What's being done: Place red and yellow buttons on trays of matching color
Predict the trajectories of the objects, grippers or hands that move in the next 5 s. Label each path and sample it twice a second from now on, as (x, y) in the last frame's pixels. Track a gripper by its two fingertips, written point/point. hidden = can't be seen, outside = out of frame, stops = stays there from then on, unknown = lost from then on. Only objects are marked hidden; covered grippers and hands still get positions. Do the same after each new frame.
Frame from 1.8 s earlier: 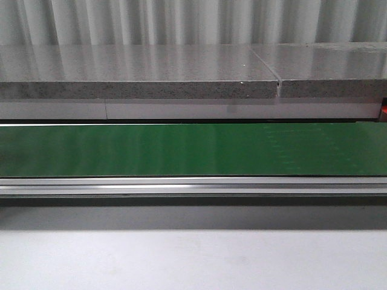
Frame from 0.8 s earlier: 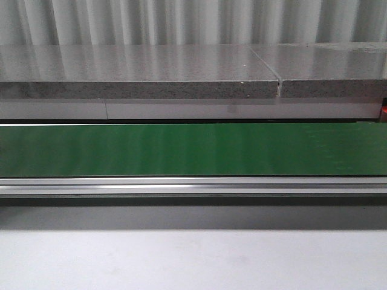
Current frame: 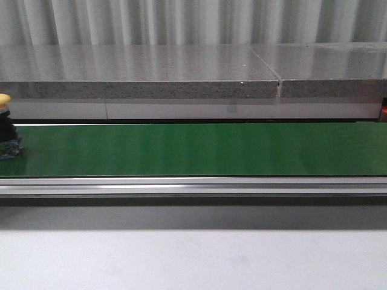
yellow push button: (2, 127) (22, 127) (46, 127) (69, 127) (91, 126) (111, 126) (133, 126) (156, 126) (178, 126) (202, 126) (224, 126)
red push button: hidden hidden hidden hidden hidden hidden hidden hidden (13, 122) (25, 122) (47, 122)

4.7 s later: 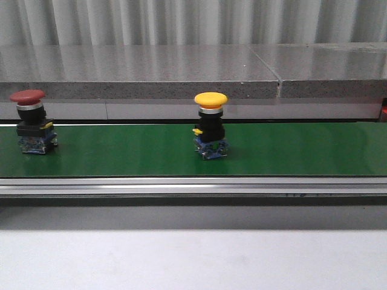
yellow push button: (211, 126) (233, 125) (256, 125) (278, 125) (301, 125) (325, 124) (349, 124) hidden hidden hidden hidden
red push button: (34, 122) (55, 122) (76, 122) (97, 121) (119, 121) (141, 121) (163, 121) (184, 121) (205, 120) (227, 120) (249, 120)
black robot gripper: outside outside outside outside outside (338, 71)/(386, 67) (328, 114)/(371, 111) outside outside outside outside

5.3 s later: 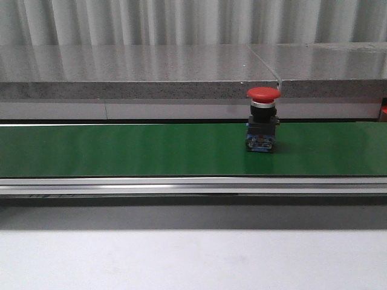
red push button: (262, 120) (285, 120) (308, 120) (332, 119) (355, 119) (376, 119) (386, 118) hidden hidden hidden hidden
black robot gripper: outside outside outside outside outside (364, 104)/(386, 101) (375, 109)/(386, 107) outside outside outside outside

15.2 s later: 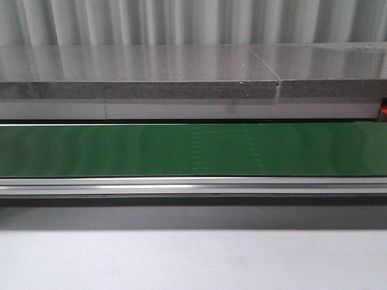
yellow push button: hidden hidden (2, 127) (13, 127) (36, 126) (61, 126) (84, 126) (106, 126) (131, 126) (155, 125) (180, 125)

